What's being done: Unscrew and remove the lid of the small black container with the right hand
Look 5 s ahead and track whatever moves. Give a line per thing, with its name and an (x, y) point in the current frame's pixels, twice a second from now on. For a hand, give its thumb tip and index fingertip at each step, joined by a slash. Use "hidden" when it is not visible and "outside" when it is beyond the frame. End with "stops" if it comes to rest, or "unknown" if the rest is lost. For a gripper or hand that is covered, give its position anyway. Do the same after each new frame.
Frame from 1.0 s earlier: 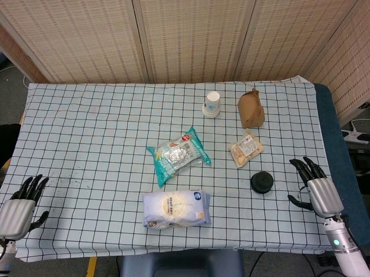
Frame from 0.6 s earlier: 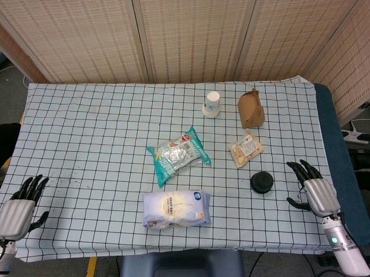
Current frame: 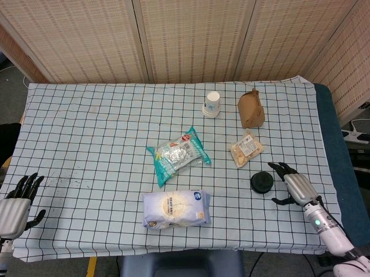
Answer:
black round container lid: (262, 182) (262, 182) (262, 182) (262, 183) (259, 180) (253, 179) (256, 176) (248, 178) (244, 181) (256, 177) (254, 178)
black round container base with dice: (261, 182) (261, 182) (261, 182) (261, 183) (258, 181) (253, 180) (255, 176) (249, 178) (247, 181) (256, 177) (254, 178)
right robot hand: (273, 199)/(268, 163) (264, 198)/(258, 164) (261, 197)/(256, 164) (260, 196)/(257, 171) (257, 193)/(254, 169) (251, 193)/(247, 167) (256, 188)/(250, 164) (247, 192)/(241, 167) (242, 195)/(236, 170) (257, 190)/(249, 166) (254, 191)/(247, 167)

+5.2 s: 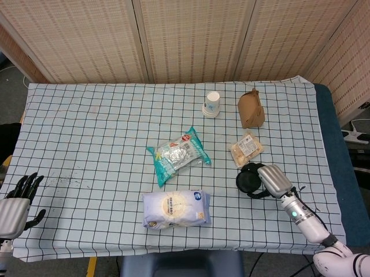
black round container lid: (249, 181) (246, 178) (245, 174) (251, 174) (256, 178) (257, 180) (257, 179) (257, 179) (257, 177) (266, 178) (279, 181)
right robot hand: (248, 194)/(242, 169) (246, 191)/(239, 167) (245, 187)/(239, 163) (251, 187)/(245, 163) (255, 191)/(249, 167) (258, 192)/(251, 165) (260, 190)/(252, 160) (260, 189)/(254, 165) (259, 187)/(255, 165) (267, 188)/(264, 165) (280, 191)/(278, 169)

